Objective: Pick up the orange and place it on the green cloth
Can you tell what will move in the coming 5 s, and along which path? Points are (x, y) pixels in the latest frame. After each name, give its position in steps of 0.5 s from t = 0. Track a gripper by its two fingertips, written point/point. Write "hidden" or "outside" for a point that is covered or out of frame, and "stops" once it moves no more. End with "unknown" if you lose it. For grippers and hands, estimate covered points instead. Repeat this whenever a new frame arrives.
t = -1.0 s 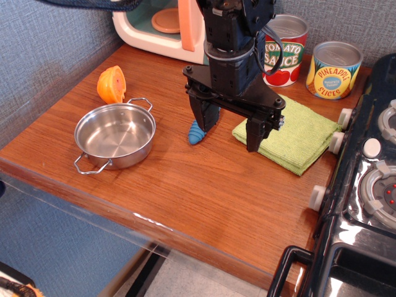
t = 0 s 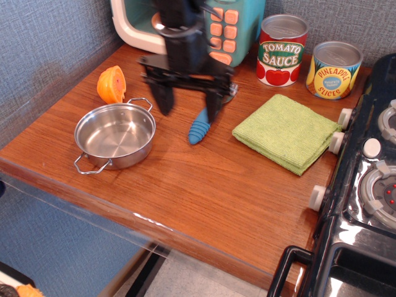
orange half: (112, 85) (112, 85) (112, 85) (111, 85) (111, 86) (144, 64) (178, 42) (230, 74) (278, 107) (272, 121) (269, 121)
black robot gripper: (165, 113)/(212, 121) (111, 89)/(156, 92) (84, 72)/(127, 72) (89, 84)/(127, 84) (94, 97)/(126, 96) (127, 74)/(159, 73) (160, 52)/(192, 51) (212, 81)/(245, 85) (259, 111)/(293, 119) (247, 98)/(291, 107) (234, 81)/(283, 88)

